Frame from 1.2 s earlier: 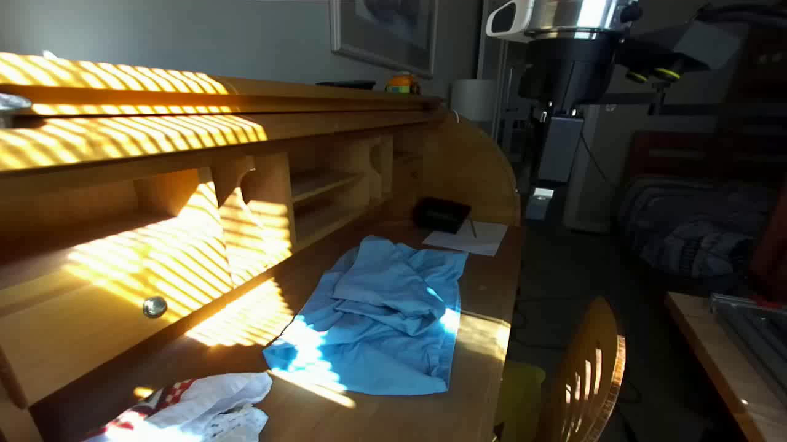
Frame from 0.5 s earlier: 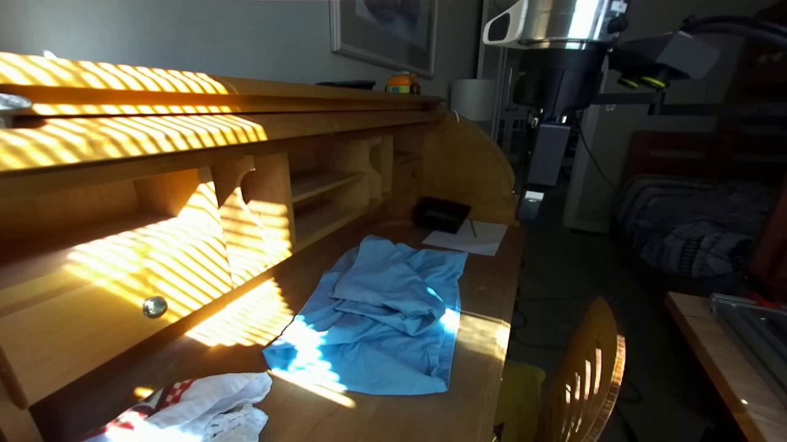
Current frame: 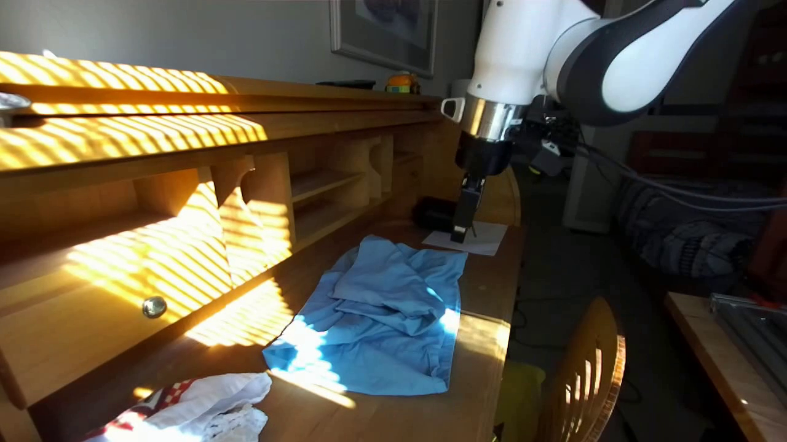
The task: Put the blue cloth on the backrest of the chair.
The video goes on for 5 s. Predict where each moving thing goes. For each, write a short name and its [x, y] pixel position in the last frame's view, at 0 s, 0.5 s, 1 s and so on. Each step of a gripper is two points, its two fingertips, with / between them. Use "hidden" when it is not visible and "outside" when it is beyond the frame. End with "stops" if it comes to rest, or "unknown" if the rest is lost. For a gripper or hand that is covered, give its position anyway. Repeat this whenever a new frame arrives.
blue cloth: [375, 320] [375, 320] [375, 320] [375, 320] [375, 322] [375, 326] [373, 327] [371, 311] [384, 302] [398, 293] [454, 282]
gripper: [464, 216]/[456, 241] [433, 254]/[428, 285] [416, 279]/[405, 312] [409, 302]/[402, 319] [408, 302]/[407, 303] [395, 294]/[394, 295] [364, 220]/[363, 220] [383, 171]/[383, 171] [391, 164]/[390, 164] [425, 152]/[425, 152] [484, 133]/[483, 133]

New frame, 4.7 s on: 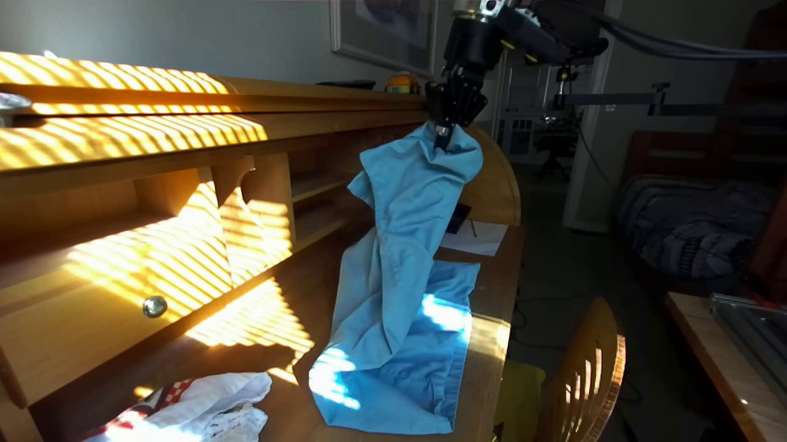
blue cloth: [402, 290] [479, 278] [557, 267] [621, 264] [635, 293] [648, 322] [658, 351] [640, 380] [623, 392] [618, 392] [605, 399]
gripper: [441, 151]/[440, 151] [511, 114]/[511, 114] [613, 63]/[613, 62] [694, 61]/[694, 60] [697, 118]/[697, 118] [783, 148]/[783, 148] [760, 212]/[759, 212] [694, 309]/[693, 310] [645, 342]/[642, 345] [655, 315]/[636, 341] [610, 262]/[575, 300]

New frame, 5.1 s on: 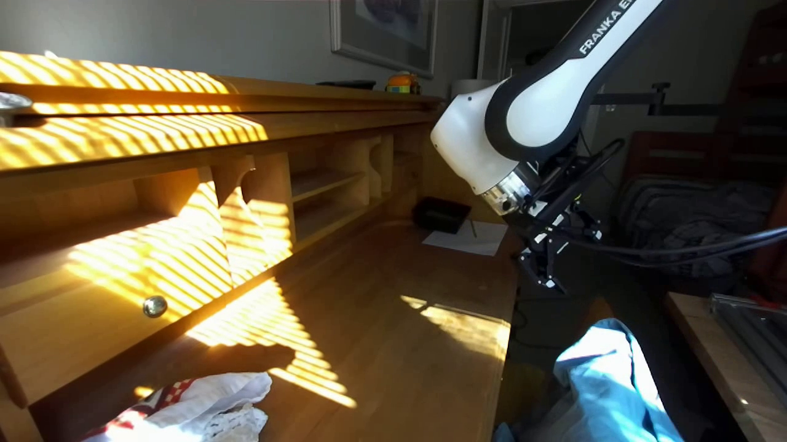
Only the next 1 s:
gripper: [602, 254]/[566, 291] [557, 231]/[519, 260] [533, 200]/[492, 217]

